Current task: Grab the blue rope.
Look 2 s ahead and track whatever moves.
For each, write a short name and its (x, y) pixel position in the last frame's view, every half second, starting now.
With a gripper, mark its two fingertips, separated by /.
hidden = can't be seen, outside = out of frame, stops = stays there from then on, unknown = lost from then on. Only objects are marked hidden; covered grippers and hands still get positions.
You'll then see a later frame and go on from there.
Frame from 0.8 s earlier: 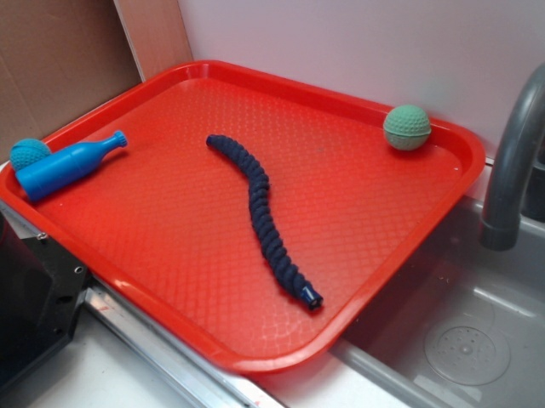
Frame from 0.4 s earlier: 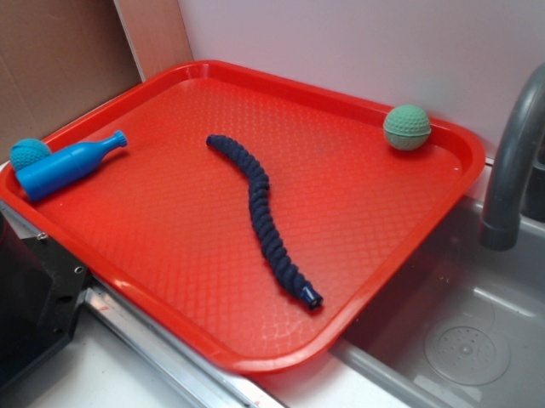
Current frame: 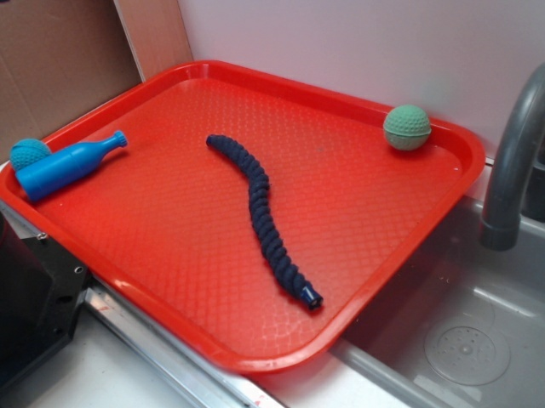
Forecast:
dark blue rope: (260, 211) (260, 211) (260, 211) (266, 211) (273, 212)
robot's right gripper: (20, 5)/(88, 0) (145, 62)/(229, 51) (204, 147)/(278, 133) (232, 208)/(301, 200) (249, 214)/(294, 205)

